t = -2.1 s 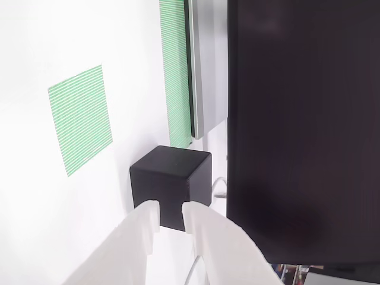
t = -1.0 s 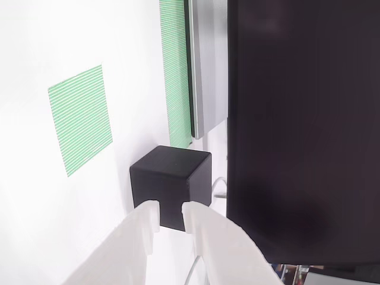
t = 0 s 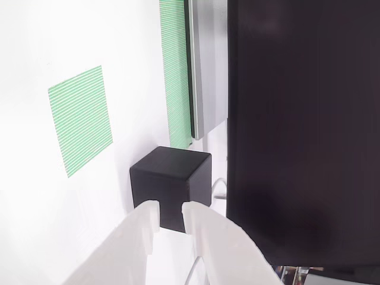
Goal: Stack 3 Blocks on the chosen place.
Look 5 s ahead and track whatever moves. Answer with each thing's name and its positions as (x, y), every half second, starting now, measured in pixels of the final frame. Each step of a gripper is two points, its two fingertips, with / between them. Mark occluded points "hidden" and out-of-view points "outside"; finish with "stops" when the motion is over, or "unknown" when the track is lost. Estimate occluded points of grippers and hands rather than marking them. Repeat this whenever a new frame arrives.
smooth black cube: (171, 186) (187, 185) (176, 144) (213, 111) (232, 141) (240, 170) (243, 201) (238, 199) (233, 196) stops
textured black cube with seam: hidden hidden (35, 275) (23, 255) (13, 255) (6, 265) (4, 274) (18, 273) (32, 271) (42, 279) hidden
white two-finger gripper: (157, 201)/(184, 202) (157, 201)/(184, 202) (157, 201)/(202, 202) (157, 201)/(279, 198) (157, 201)/(331, 201) (157, 201)/(331, 201) (157, 201)/(335, 201) (154, 201)/(325, 200) (151, 201)/(315, 199) stops

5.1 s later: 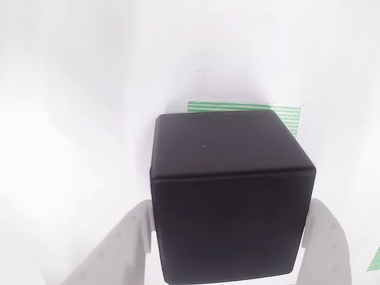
smooth black cube: (232, 195) (233, 197) (235, 199) (243, 175) (259, 111) hidden hidden hidden hidden hidden (307, 71)
textured black cube with seam: hidden hidden hidden hidden (75, 268) (218, 180) (276, 188) (256, 205) (235, 204) stops
white two-finger gripper: (151, 201)/(313, 199) (152, 201)/(324, 200) (153, 201)/(336, 202) (155, 201)/(349, 204) (157, 201)/(364, 208) (157, 201)/(365, 207) (157, 201)/(365, 207) (157, 201)/(346, 202) (151, 201)/(320, 199) stops

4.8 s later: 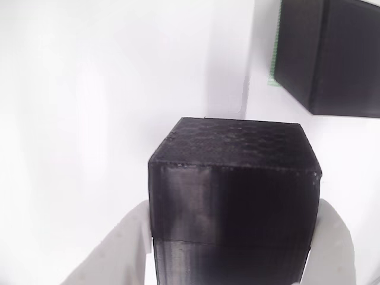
smooth black cube: (338, 50) (260, 101) (218, 131) (213, 136) (216, 137) (221, 138) (231, 139) (225, 131) (196, 108) (179, 95) hidden
textured black cube with seam: (235, 204) (235, 204) (235, 204) (234, 202) (234, 201) (235, 199) (238, 200) (232, 186) (214, 149) (204, 128) hidden
white two-finger gripper: (151, 201)/(320, 199) (151, 201)/(320, 199) (151, 201)/(320, 199) (151, 201)/(320, 199) (151, 201)/(320, 199) (151, 201)/(321, 199) (154, 201)/(328, 200) (157, 201)/(334, 201) stops

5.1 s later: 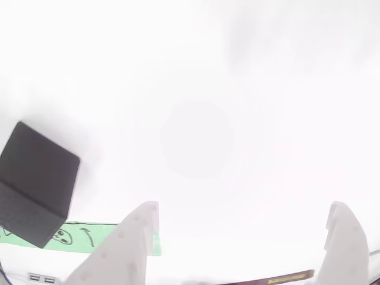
rounded black cube: (32, 184) (99, 173) (166, 162) (262, 156) (271, 160) (277, 192) (252, 201) (233, 199) stops
white two-finger gripper: (157, 201)/(335, 201) (157, 201)/(335, 202) (157, 201)/(335, 202) (157, 201)/(340, 202) (157, 201)/(360, 206) (157, 201)/(362, 206) (155, 201)/(349, 204) (148, 201)/(322, 200) stops

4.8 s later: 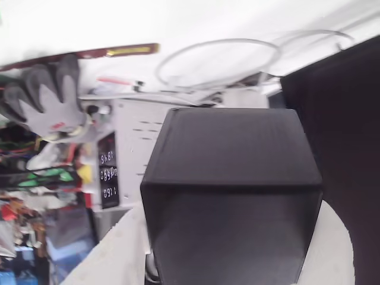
textured black cube with seam: hidden hidden hidden (258, 25) (251, 38) (245, 51) (238, 58) (232, 64) (237, 72) (253, 65) (268, 57)
rounded black cube: (232, 199) (232, 199) (232, 199) (232, 199) (232, 199) (232, 199) (232, 199) (232, 199) (234, 197) (241, 189) (248, 181)
white two-finger gripper: (148, 201)/(321, 200) (148, 201)/(321, 200) (148, 201)/(321, 200) (148, 201)/(321, 200) (148, 201)/(321, 200) (148, 201)/(321, 200) (148, 201)/(321, 200) (149, 201)/(320, 200) (150, 201)/(325, 201) (153, 201)/(344, 204) (156, 201)/(363, 208)

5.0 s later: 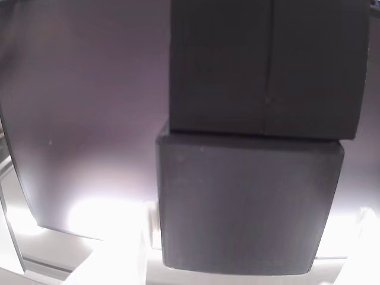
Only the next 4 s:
smooth black cube: hidden hidden hidden hidden (98, 102) (106, 107) (111, 112) (111, 116) (110, 121)
textured black cube with seam: (268, 57) (285, 1) hidden (36, 95) (118, 110) (182, 124) (187, 129) (186, 132) (185, 135)
rounded black cube: (248, 181) (252, 88) hidden (137, 114) (227, 130) (294, 146) (298, 150) (297, 152) (296, 154)
white two-finger gripper: (156, 201)/(363, 208) (157, 201)/(363, 207) (157, 202)/(195, 201) (157, 201)/(187, 202) stops

